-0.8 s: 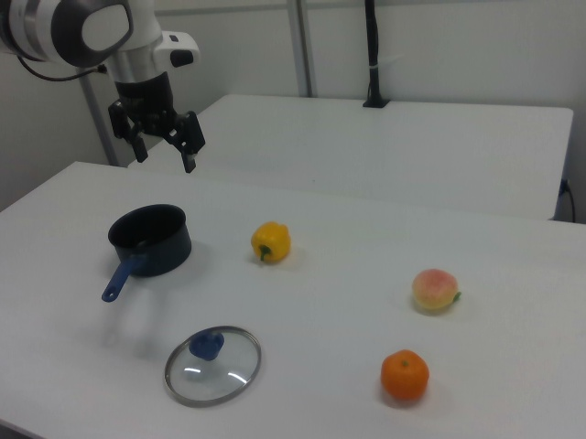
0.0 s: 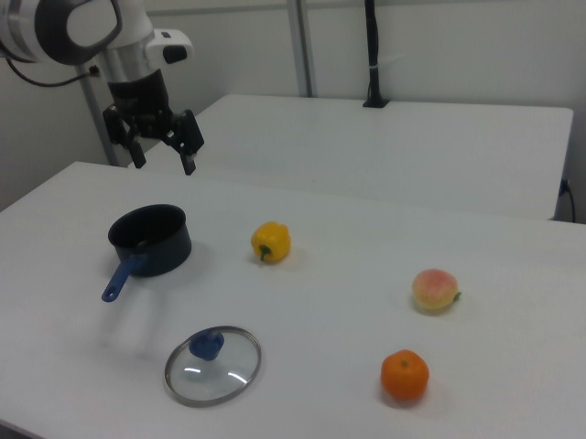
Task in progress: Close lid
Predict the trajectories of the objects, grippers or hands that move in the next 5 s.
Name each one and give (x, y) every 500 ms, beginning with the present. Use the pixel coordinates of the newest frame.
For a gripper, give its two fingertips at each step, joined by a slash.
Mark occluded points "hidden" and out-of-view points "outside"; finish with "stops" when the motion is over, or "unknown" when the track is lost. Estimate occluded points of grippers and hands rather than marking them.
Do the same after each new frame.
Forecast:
glass lid with blue knob: (212, 365) (212, 365) (212, 365) (212, 365) (212, 365) (212, 365) (211, 362) (204, 340) (176, 284) (150, 231) (149, 228)
gripper: (190, 171)/(145, 166) (189, 230)/(144, 225) (194, 283)/(149, 277) (213, 317)/(170, 309) (227, 339)/(186, 331) (230, 346)/(189, 337) (225, 352)/(197, 346) (226, 333)/(197, 326) (200, 251)/(171, 246) (163, 220)/(135, 218) (151, 214)/(124, 215)

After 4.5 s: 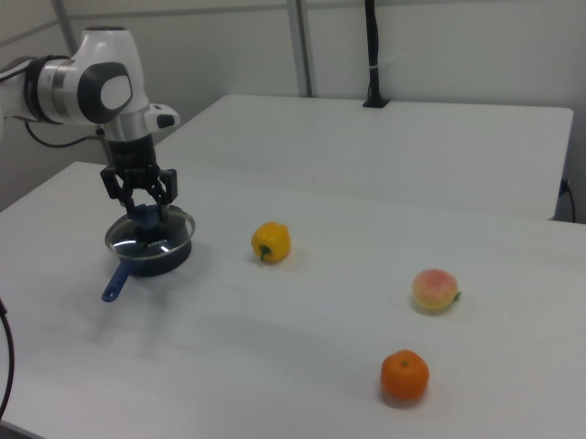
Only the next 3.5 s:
gripper: (165, 219)/(137, 217) (151, 214)/(124, 215) (156, 207)/(130, 210) (157, 209)/(131, 211) (154, 210)/(128, 212) (158, 209)/(126, 213) (156, 189)/(118, 194) (146, 182)/(105, 179)

